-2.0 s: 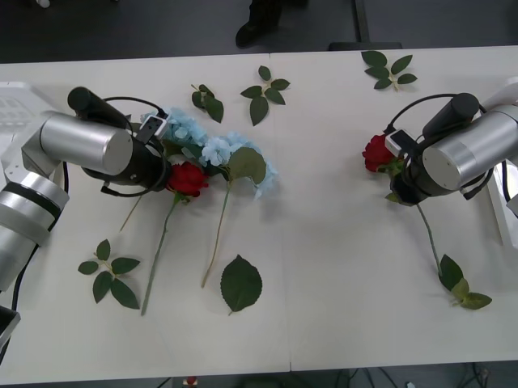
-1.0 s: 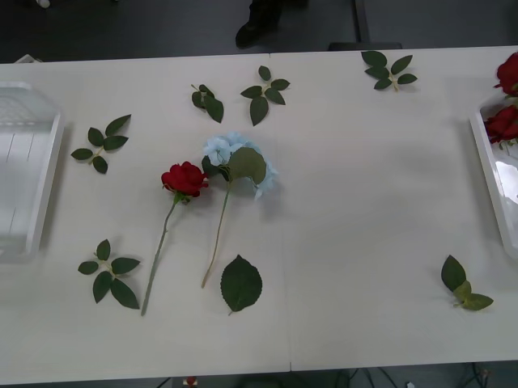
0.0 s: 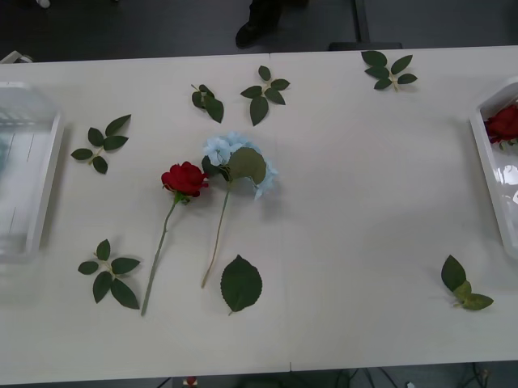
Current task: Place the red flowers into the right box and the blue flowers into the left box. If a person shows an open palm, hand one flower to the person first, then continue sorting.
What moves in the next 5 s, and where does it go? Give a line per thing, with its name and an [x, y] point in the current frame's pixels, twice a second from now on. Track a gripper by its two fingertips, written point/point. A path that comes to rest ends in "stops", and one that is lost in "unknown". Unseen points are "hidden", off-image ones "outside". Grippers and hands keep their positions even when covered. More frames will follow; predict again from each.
red rose: [172, 222] [172, 222] [172, 222] [172, 222] [171, 222] [170, 197] [173, 137] [226, 71] [299, 72] [306, 66] [308, 64]
robot's left gripper: outside [92, 179]/[51, 168] [149, 213]/[110, 196] [180, 225]/[144, 207] [180, 218]/[161, 208] [178, 210]/[177, 210] [181, 137]/[181, 137] [242, 51]/[241, 51] [312, 48]/[312, 48] [316, 41]/[315, 41] [317, 41]/[316, 41]
robot's right gripper: outside outside outside [489, 143]/outside [429, 160]/[438, 124] [436, 183]/[438, 142] [424, 188]/[424, 142] [423, 194]/[418, 148] [391, 196]/[385, 147] [357, 193]/[357, 157] [335, 173]/[337, 163]

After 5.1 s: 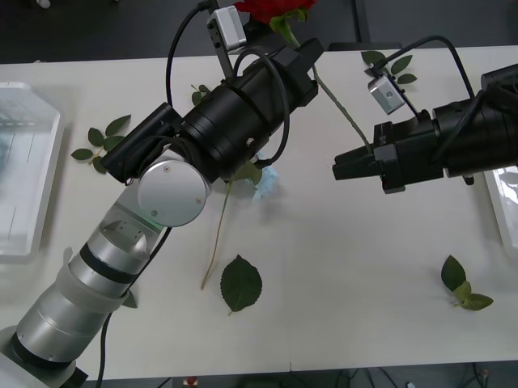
red rose: [308, 64] [308, 65] [303, 70] [412, 65] hidden hidden hidden hidden hidden hidden hidden
blue hydrangea flower: [232, 194] [232, 194] [232, 194] [232, 194] [232, 194] [232, 194] [232, 194] [222, 190] [171, 167] hidden hidden
robot's left gripper: [317, 41]/[316, 41] [321, 39]/[312, 43] [325, 37]/[288, 53] [262, 88]/[229, 85] [209, 198]/[178, 174] [222, 209]/[188, 194] [245, 207]/[212, 192] [234, 202]/[228, 199] [213, 184]/[212, 184] outside outside
robot's right gripper: [333, 169]/[335, 164] [334, 167]/[334, 166] [338, 167]/[338, 166] [445, 156]/[445, 155] outside outside outside outside [477, 145]/[480, 110] [403, 163]/[399, 115] [367, 177]/[365, 128]

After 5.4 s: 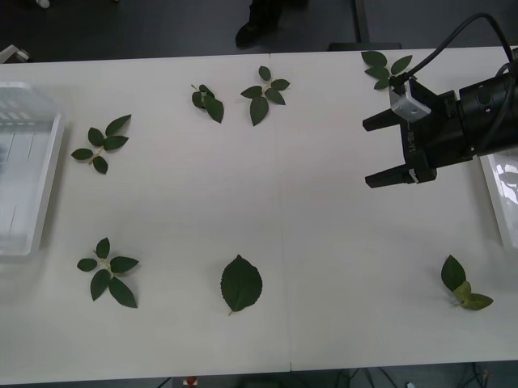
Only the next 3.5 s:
robot's left gripper: outside outside outside [29, 172]/outside [154, 225]/[127, 187] [167, 219]/[143, 162] [143, 208]/[134, 162] [137, 221]/[137, 178]

